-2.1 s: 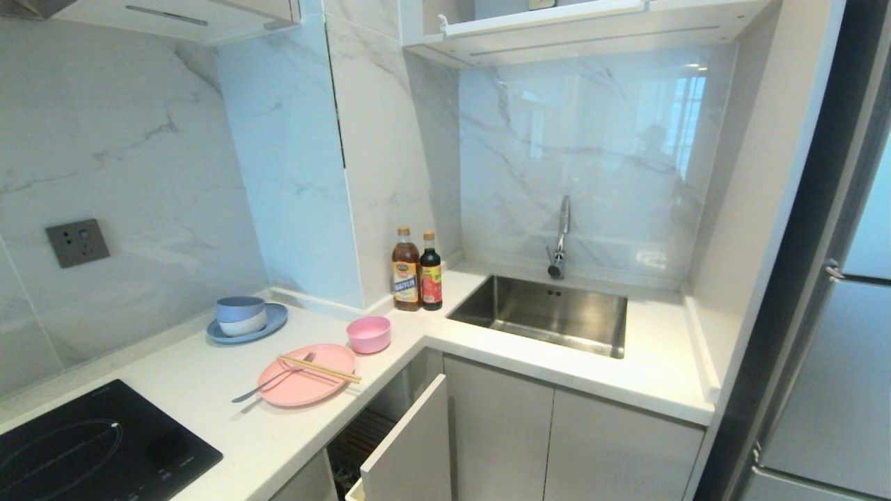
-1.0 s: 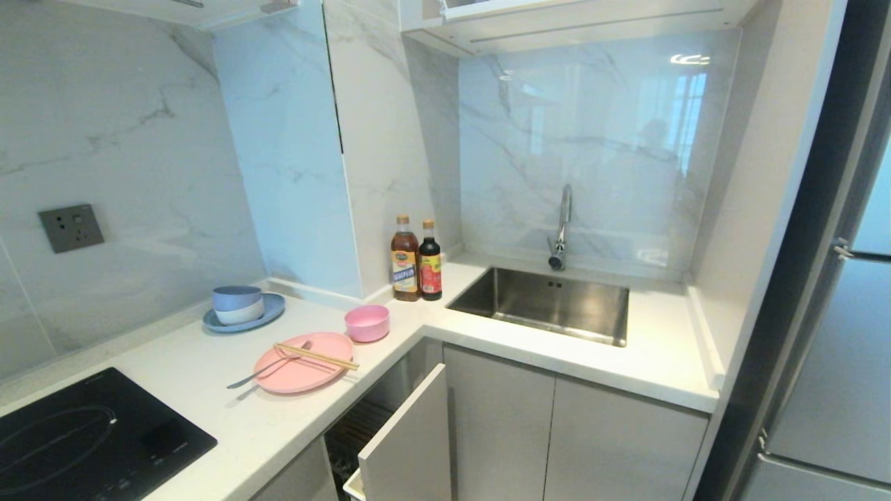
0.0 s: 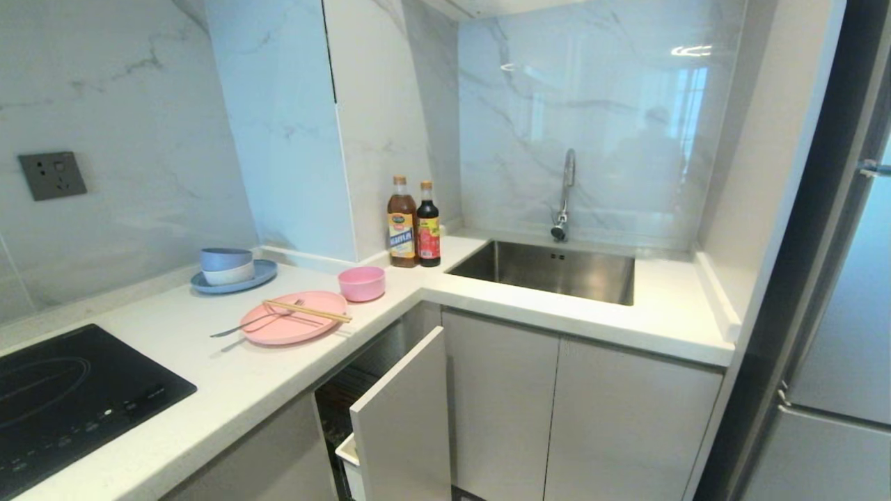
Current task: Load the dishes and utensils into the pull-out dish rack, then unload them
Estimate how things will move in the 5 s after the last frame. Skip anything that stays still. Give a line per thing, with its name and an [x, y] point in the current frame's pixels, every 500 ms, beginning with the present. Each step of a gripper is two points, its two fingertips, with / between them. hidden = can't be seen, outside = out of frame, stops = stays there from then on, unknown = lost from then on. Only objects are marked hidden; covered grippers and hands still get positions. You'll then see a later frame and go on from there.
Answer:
pull-out dish rack: [391, 420] [390, 406] [388, 388] [386, 380] stops
wooden chopstick: [306, 312] [300, 278] [291, 240] [288, 221] [287, 216] [287, 216] [287, 216] [287, 216] [287, 216] [287, 216] hidden
wooden chopstick: [308, 309] [301, 276] [293, 238] [289, 219] [288, 214] [288, 214] [288, 214] [288, 214] [288, 214] [288, 214] hidden
pink plate: [294, 317] [286, 283] [278, 247] [273, 230] stops
metal fork: [259, 320] [248, 285] [236, 247] [230, 228] stops
robot's left gripper: outside outside outside outside outside outside outside outside [60, 84]/[62, 84] [300, 152]/[301, 152] [362, 218]/[364, 218]

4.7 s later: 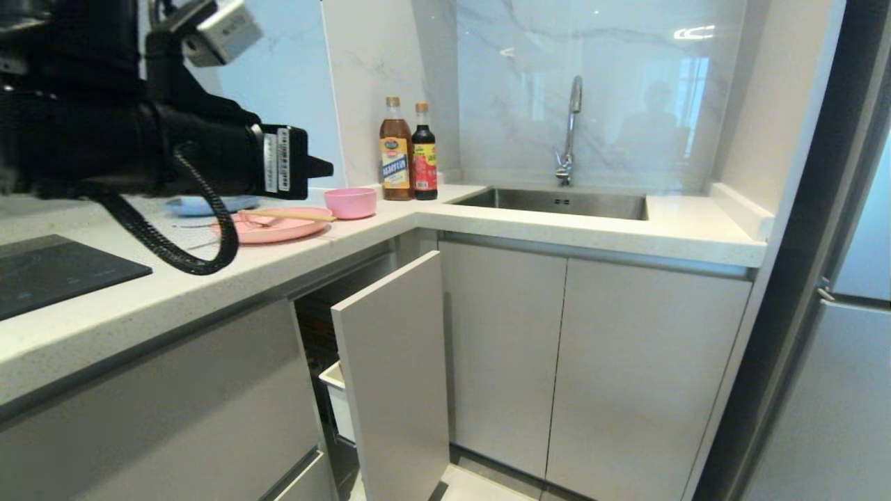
pull-out dish rack: [386, 377] [386, 377] [386, 377] [386, 377] [386, 377] [386, 377] [390, 379] [401, 383] [414, 388] [426, 391] [435, 394]
robot's left gripper: [334, 176]/[335, 176] [370, 241]/[371, 241] [358, 270]/[391, 277] [351, 280]/[399, 290] [347, 289]/[400, 299] [352, 297]/[407, 307] [368, 302]/[422, 314] [393, 308]/[448, 324] [421, 315]/[479, 335] [451, 321]/[513, 347] [469, 327]/[533, 355]

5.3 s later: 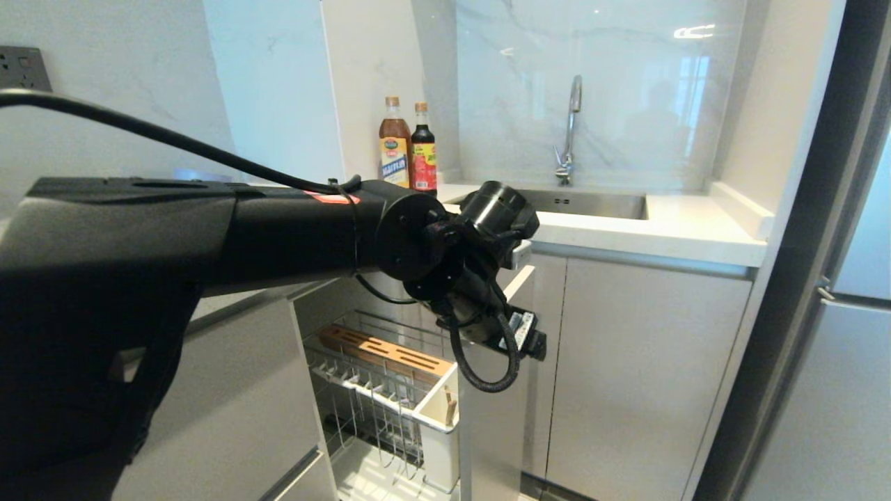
robot's left gripper: [475, 331]/[541, 360] [489, 336]/[556, 368] [491, 337]/[558, 369] [487, 313]/[551, 338] [476, 242]/[478, 242] [318, 113]/[319, 112] [2, 23]/[4, 22] outside outside outside outside

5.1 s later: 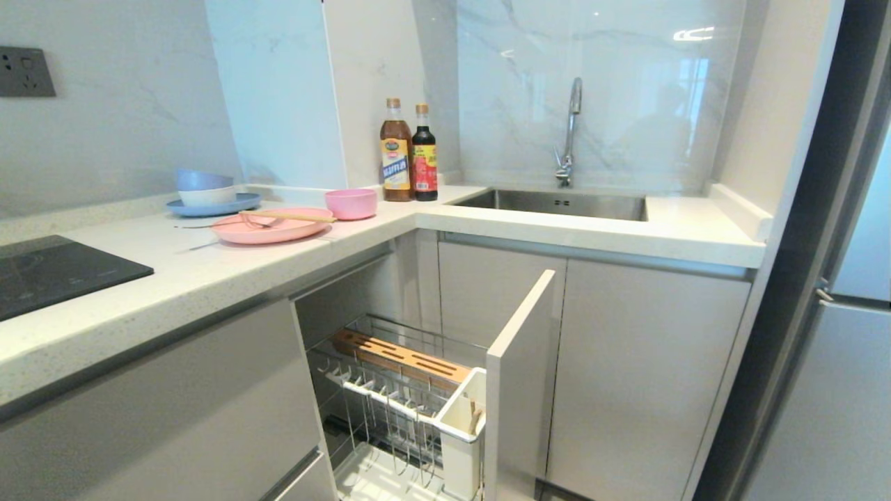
pull-out dish rack: [450, 399] [449, 398] [446, 390] [442, 379] [438, 367] [435, 359] stops
wooden chopstick: [287, 216] [284, 213] [266, 197] [236, 171] [194, 143] [158, 121] [145, 113] stops
wooden chopstick: [288, 214] [285, 212] [268, 195] [239, 168] [197, 140] [161, 117] [149, 109] stops
pink plate: [271, 225] [269, 223] [250, 207] [218, 182] [173, 155] [135, 136] [120, 129] stops
metal fork: [228, 223] [224, 220] [200, 204] [160, 182] [110, 156] [70, 136] [58, 129] stops

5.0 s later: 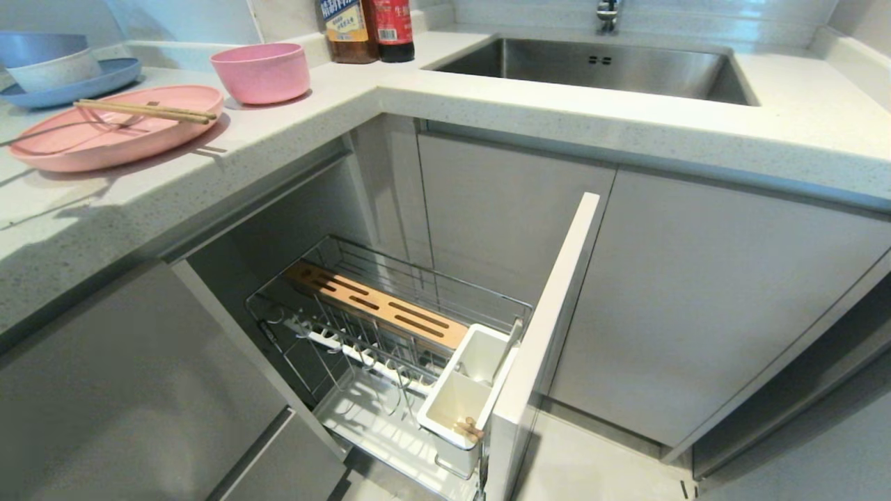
robot's left gripper: outside outside [77, 41]/[79, 40] [94, 73]/[101, 69] [81, 101]/[153, 76] [82, 116]/[179, 86] [85, 123]/[189, 92] [83, 127]/[190, 94] [75, 125]/[183, 93] [91, 128]/[188, 100] [136, 115]/[147, 111]

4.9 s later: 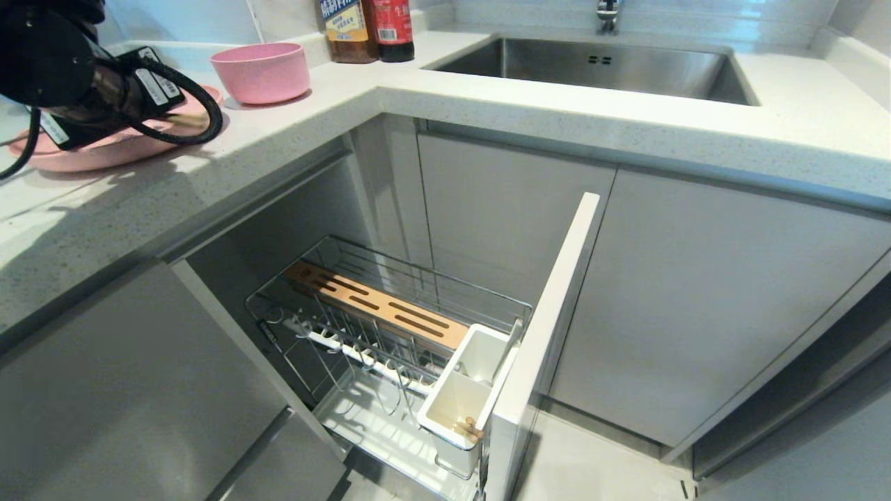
wooden chopstick: [145, 113] [126, 119] [82, 88] [68, 41] [171, 60] [274, 229] [251, 363] [257, 378] [290, 381] [332, 387] [368, 390]
wooden chopstick: [149, 110] [139, 116] [131, 114] [123, 114] [128, 114] hidden hidden [128, 114] hidden hidden hidden
robot's left gripper: [128, 118]/[156, 110] [136, 113]/[143, 111] [81, 59]/[89, 56] outside [268, 38]/[274, 31] [352, 231]/[360, 229] [305, 365]/[312, 368] [304, 388]/[310, 393] [326, 400]/[330, 405] [361, 406]/[365, 411] [390, 407]/[394, 412]

